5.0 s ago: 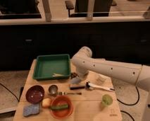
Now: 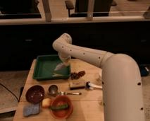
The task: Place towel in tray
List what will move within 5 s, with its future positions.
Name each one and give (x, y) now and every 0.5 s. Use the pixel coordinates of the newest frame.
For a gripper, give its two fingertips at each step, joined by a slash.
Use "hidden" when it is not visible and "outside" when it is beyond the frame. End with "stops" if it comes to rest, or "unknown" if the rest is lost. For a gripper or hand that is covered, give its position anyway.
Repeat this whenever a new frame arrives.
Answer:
gray towel: (60, 67) (59, 67) (59, 67) (58, 67) (58, 67) (57, 67) (57, 67) (56, 67) (55, 67) stops
robot's right gripper: (66, 66)/(65, 65) (64, 66)/(63, 65) (63, 65)/(62, 65) (62, 65)/(61, 65) (61, 65)/(60, 65) (60, 66)/(59, 65) stops

